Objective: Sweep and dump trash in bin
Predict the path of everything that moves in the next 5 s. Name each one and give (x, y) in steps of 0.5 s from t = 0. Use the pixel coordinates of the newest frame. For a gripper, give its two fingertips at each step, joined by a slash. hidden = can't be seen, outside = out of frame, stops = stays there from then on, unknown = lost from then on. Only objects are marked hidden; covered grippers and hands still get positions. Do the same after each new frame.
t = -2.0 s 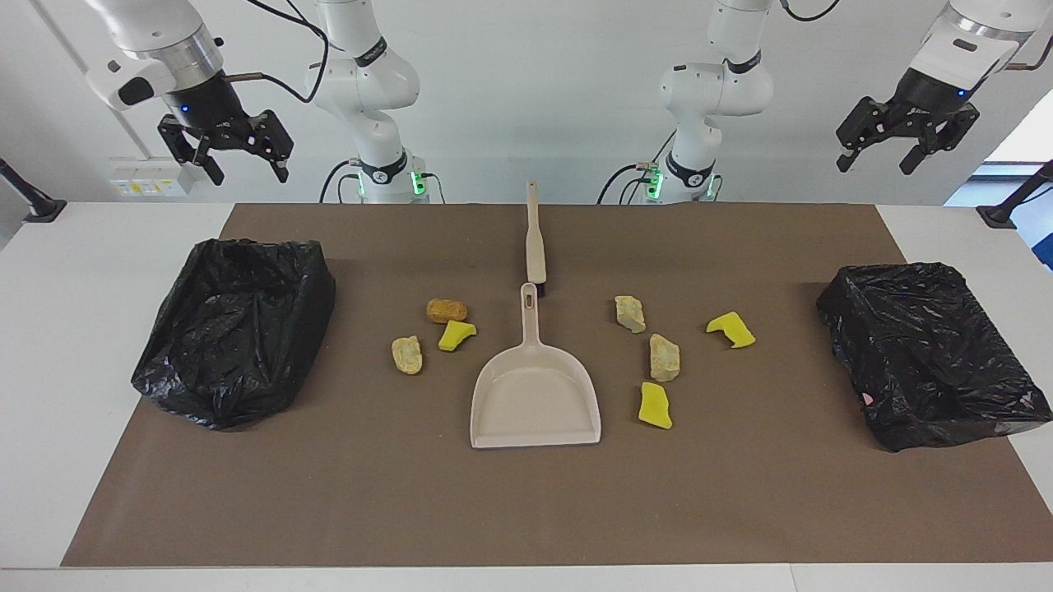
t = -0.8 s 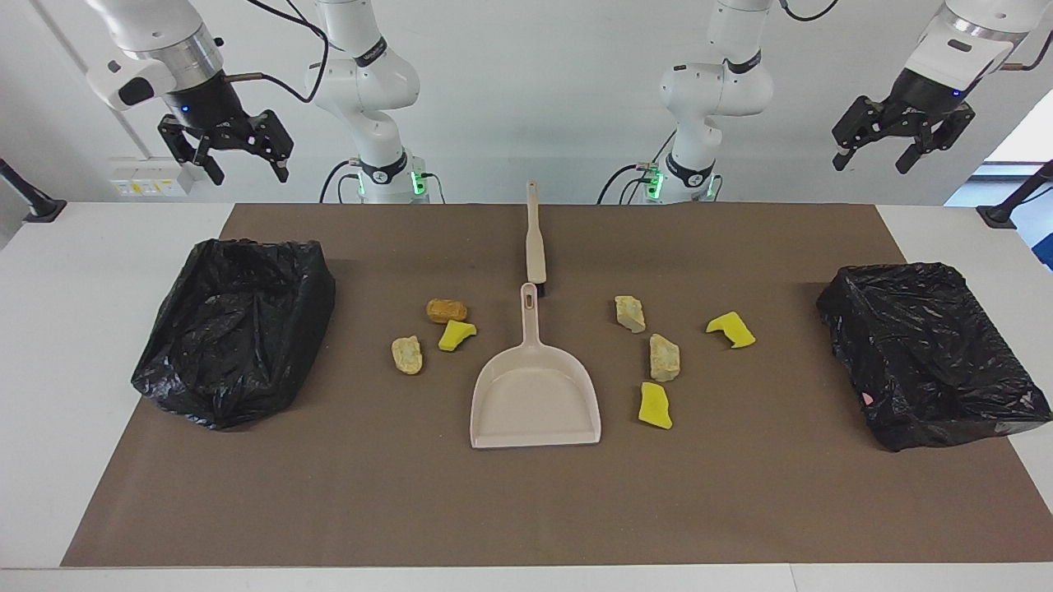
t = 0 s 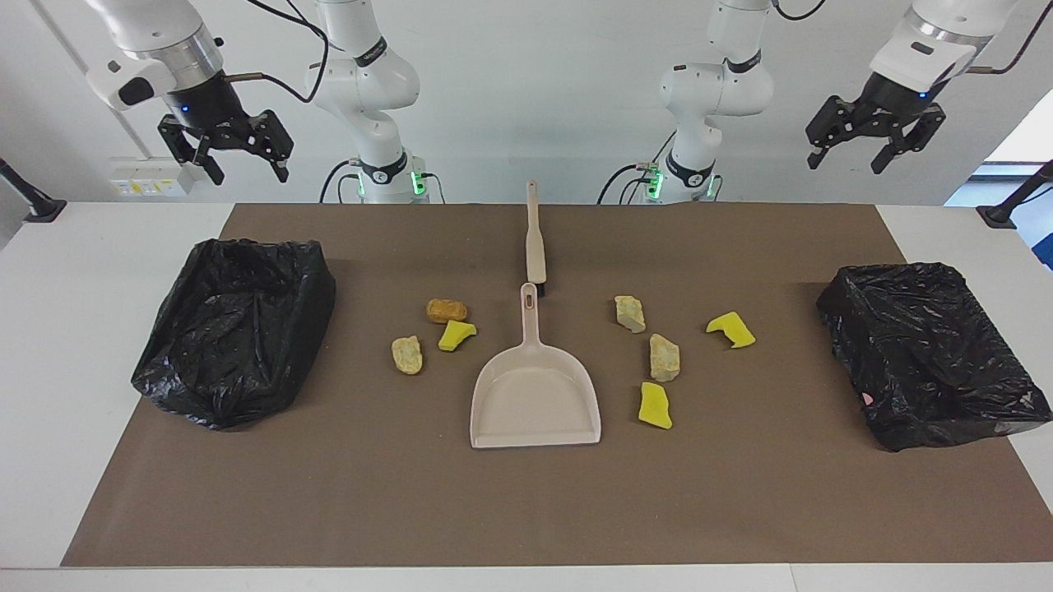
beige hand brush with black bristles: (535, 245) (535, 245) (535, 245) (535, 245) (535, 245) (534, 245) (529, 245) (543, 252) (610, 285) (661, 311) (706, 319)
short bread piece: (630, 312) (630, 312) (630, 312) (630, 312) (630, 312) (630, 312) (630, 312) (632, 312) (645, 311) (660, 307) (667, 305)
long striped bread piece: (665, 357) (665, 357) (665, 357) (665, 357) (665, 357) (665, 357) (665, 357) (665, 357) (665, 357) (686, 374) (697, 375)
robot's left gripper: (692, 170)/(748, 174) (588, 180)/(637, 185) (535, 188)/(578, 191) (516, 201)/(554, 204) (517, 207)/(555, 209) (517, 215)/(550, 217) (525, 218)/(536, 219) (546, 221)/(557, 221) (589, 248)/(600, 246) (642, 280)/(654, 278) (676, 282)/(688, 279)
robot's right gripper: (223, 181)/(282, 179) (223, 181)/(282, 179) (226, 181)/(286, 179) (243, 202)/(301, 199) (297, 258)/(353, 253) (313, 270)/(369, 265) (325, 275)/(380, 270) (334, 275)/(387, 271) (377, 287)/(430, 285) (424, 309)/(475, 307) (480, 321)/(528, 319)

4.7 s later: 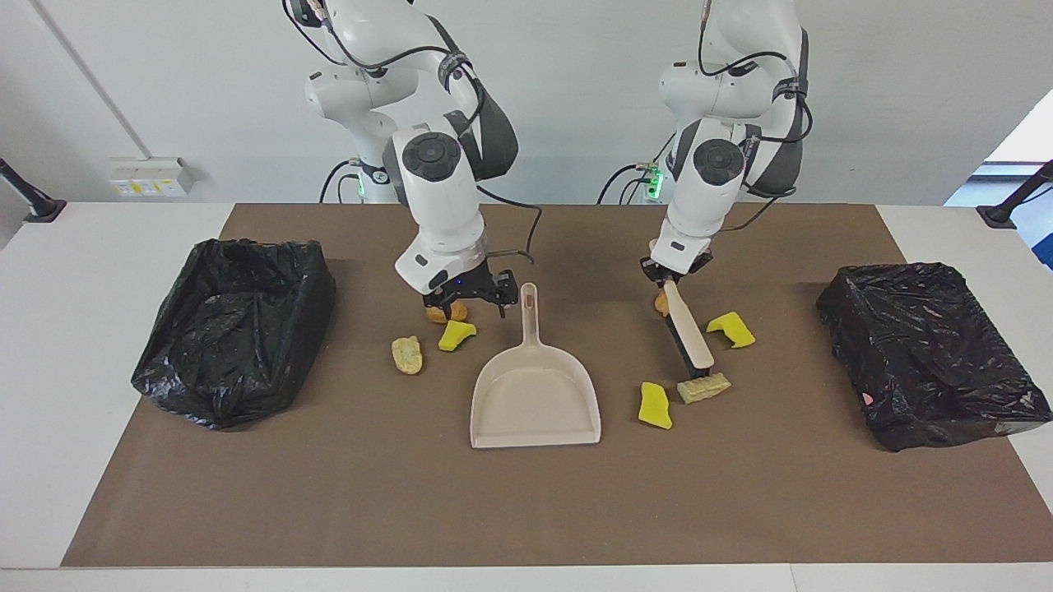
beige dustpan: (535, 385) (535, 385) (535, 385) (532, 385) (544, 385) (538, 369) (530, 361) (530, 355) (540, 346) (554, 336) (556, 335)
beige hand brush with black bristles: (683, 322) (727, 316) (768, 311) (754, 303) (731, 301) (697, 306) (697, 309) (698, 309) (695, 309) (668, 304) (619, 296)
short bread piece: (666, 304) (668, 306) (670, 307) (670, 307) (670, 307) (660, 306) (660, 306) (660, 306) (659, 306) (645, 302) (624, 292)
long striped bread piece: (704, 388) (690, 363) (676, 341) (676, 340) (676, 340) (655, 340) (653, 340) (653, 340) (652, 340) (613, 344) (550, 347)
L-shaped yellow sponge piece: (730, 329) (730, 329) (730, 329) (730, 329) (713, 327) (677, 326) (676, 327) (676, 327) (674, 327) (635, 328) (577, 322)
robot's left gripper: (659, 286)/(671, 284) (696, 280)/(707, 277) (735, 282)/(746, 278) (728, 275)/(739, 271) (701, 271)/(712, 269) (678, 269)/(690, 268) (679, 273)/(690, 272) (678, 273)/(690, 272) (672, 272)/(684, 271) (631, 266)/(642, 266) (600, 258)/(611, 259)
robot's right gripper: (451, 316)/(500, 314) (502, 323)/(548, 321) (512, 326)/(542, 325) (519, 326)/(534, 325) (512, 326)/(527, 322) (490, 315)/(504, 308) (466, 327)/(476, 316) (479, 325)/(483, 312) (496, 320)/(500, 308) stops

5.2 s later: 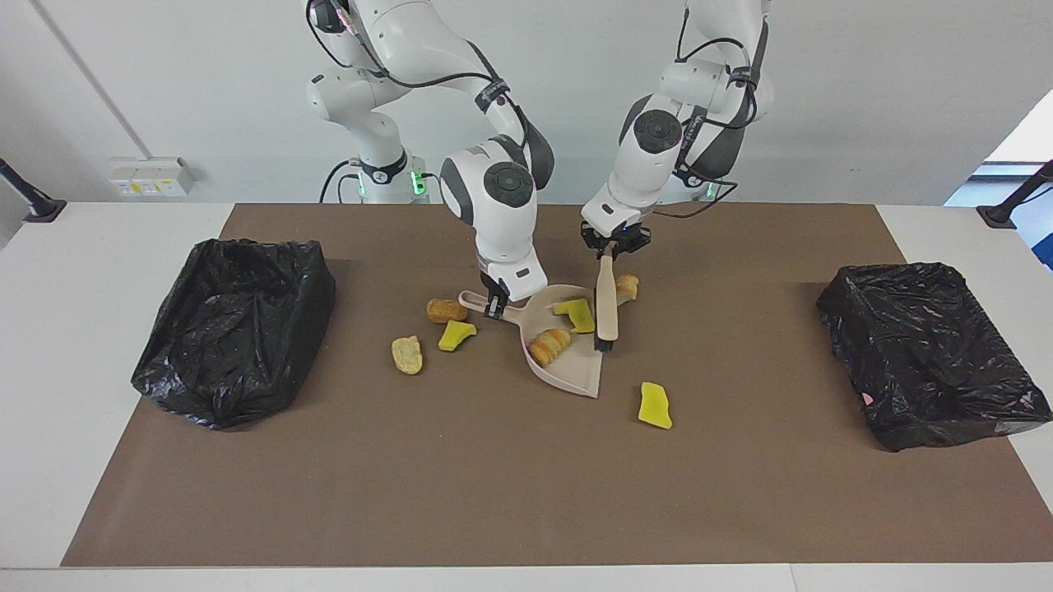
beige hand brush with black bristles: (605, 293) (615, 306) (661, 265) (642, 265) (627, 281) (611, 294) (593, 302) (616, 326) (685, 371) (730, 408) (709, 405)
short bread piece: (624, 289) (627, 293) (627, 293) (627, 293) (612, 304) (591, 310) (568, 311) (574, 316) stops
L-shaped yellow sponge piece: (574, 314) (574, 314) (574, 314) (574, 314) (574, 314) (566, 317) (550, 325) stops
robot's left gripper: (599, 265)/(611, 266) (627, 257)/(638, 254) (631, 239)/(641, 234) (610, 238)/(618, 231) (600, 263)/(609, 258) (591, 264)/(602, 263) (580, 272)/(592, 273) (602, 287)/(615, 289) (681, 323)/(694, 327) (737, 363)/(751, 367) (715, 356)/(728, 362)

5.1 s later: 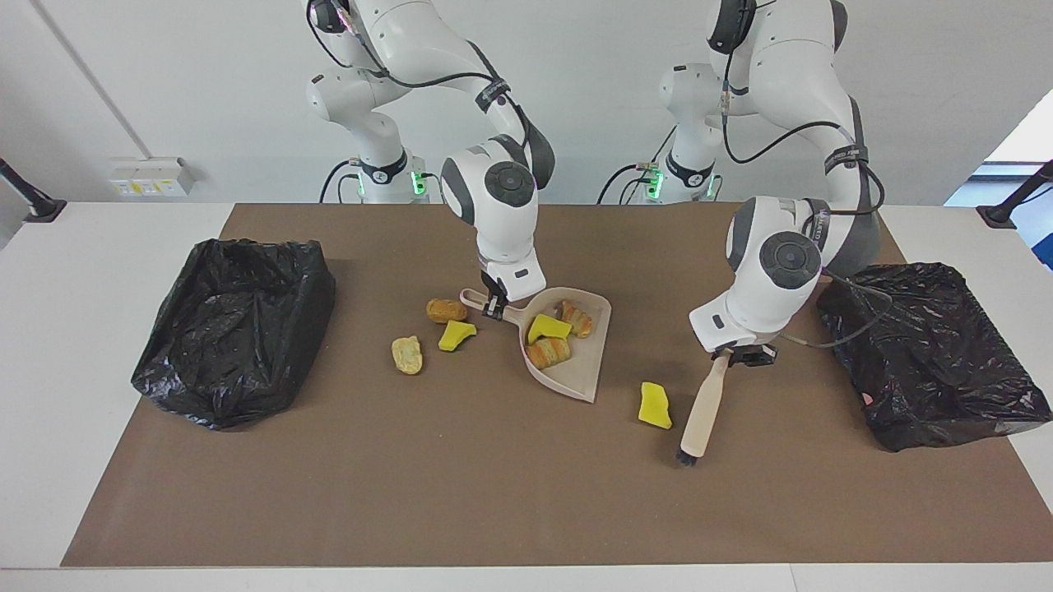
beige hand brush with black bristles: (704, 405) (657, 375) (610, 344) (611, 338) (620, 337) (625, 333) (590, 301) (586, 269) (588, 245) (586, 228) (574, 222)
blocky yellow sponge piece: (655, 405) (625, 380) (584, 347) (585, 349) (593, 356) (595, 357) (573, 345) (581, 323) (589, 317) stops
robot's left gripper: (709, 352)/(722, 358) (663, 328)/(674, 335) (620, 299)/(631, 305) (612, 295)/(625, 297) (614, 291)/(626, 291) (600, 283)/(612, 284) (578, 265)/(590, 266) (584, 230)/(596, 231) (586, 204)/(598, 204) (587, 187)/(599, 188) (573, 189)/(584, 190)

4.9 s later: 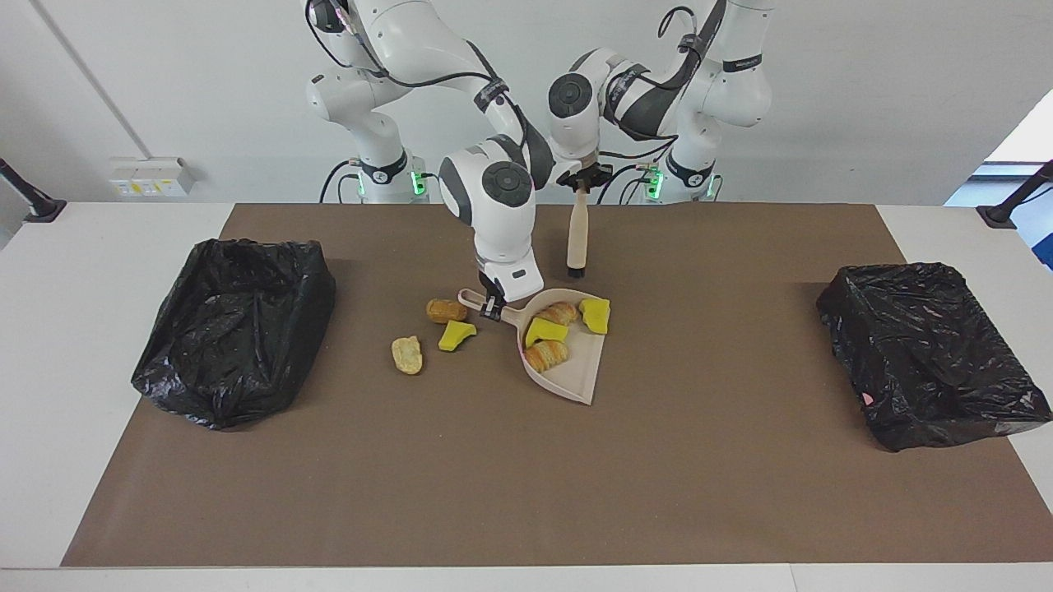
beige dustpan: (555, 339) (555, 339) (527, 342) (467, 334) (379, 313) (252, 281) (181, 258) (150, 266) (151, 260) (194, 254) (261, 284)
beige hand brush with black bristles: (577, 225) (563, 212) (557, 210) (555, 211) (554, 213) stops
short bread piece: (558, 314) (558, 314) (535, 316) (481, 307) (401, 287) (279, 257) (212, 240) (207, 258) (232, 272) (270, 281) hidden
long striped bread piece: (546, 354) (546, 354) (517, 357) (450, 348) (358, 328) (227, 296) (158, 275) (169, 302) (200, 329) (209, 337) (209, 337)
L-shaped yellow sponge piece: (546, 331) (546, 331) (519, 332) (458, 321) (372, 302) (247, 270) (179, 250) (183, 274) (202, 295) stops
blocky yellow sponge piece: (594, 316) (594, 316) (575, 319) (522, 312) (443, 296) (316, 266) (249, 252) (243, 275) (239, 278) (237, 278) hidden
robot's left gripper: (576, 191)/(587, 191) (555, 186)/(566, 185) (543, 184)/(554, 183) (541, 186)/(552, 185) (542, 189)/(553, 188) (539, 196)/(565, 196) (552, 213)/(593, 216) (618, 225)/(666, 232) (663, 223)/(714, 229) (681, 228)/(731, 233) (686, 230)/(737, 235)
robot's right gripper: (495, 319)/(500, 307) (495, 319)/(500, 307) (474, 321)/(481, 309) (413, 302)/(423, 290) (269, 259)/(283, 247) (133, 218)/(149, 207) (80, 212)/(96, 201) (57, 222)/(72, 210) (46, 213)/(59, 200) (109, 197)/(126, 185) (220, 228)/(237, 219)

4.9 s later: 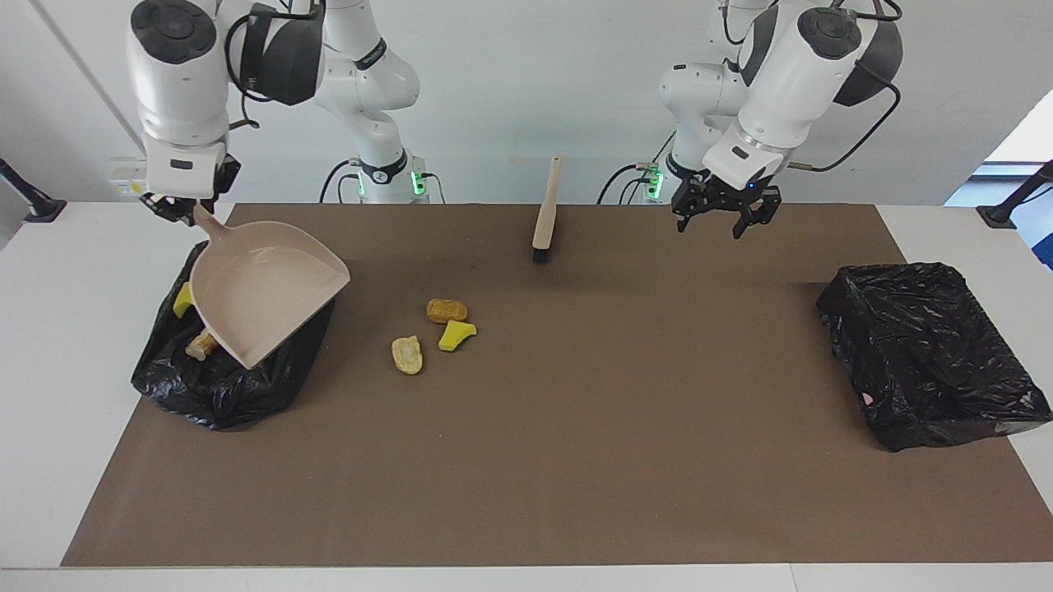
beige dustpan: (260, 283) (266, 286) (421, 337) (516, 367) (565, 378) (572, 377) stops
robot's left gripper: (683, 229)/(734, 235) (688, 230)/(739, 236) (704, 221)/(758, 229) (751, 192)/(812, 200) (772, 188)/(834, 196) (799, 188)/(863, 196) (819, 187)/(882, 194) (816, 187)/(879, 194) (791, 204)/(854, 213) (707, 234)/(766, 246) (667, 247)/(724, 259)
robot's right gripper: (189, 222)/(206, 212) (326, 249)/(343, 242) (449, 291)/(466, 288) (537, 304)/(552, 305) (557, 318)/(572, 318) (553, 318)/(575, 315) (515, 303)/(561, 300) (497, 237)/(544, 235) (524, 185)/(565, 186) (531, 179)/(568, 182) (538, 186)/(572, 189)

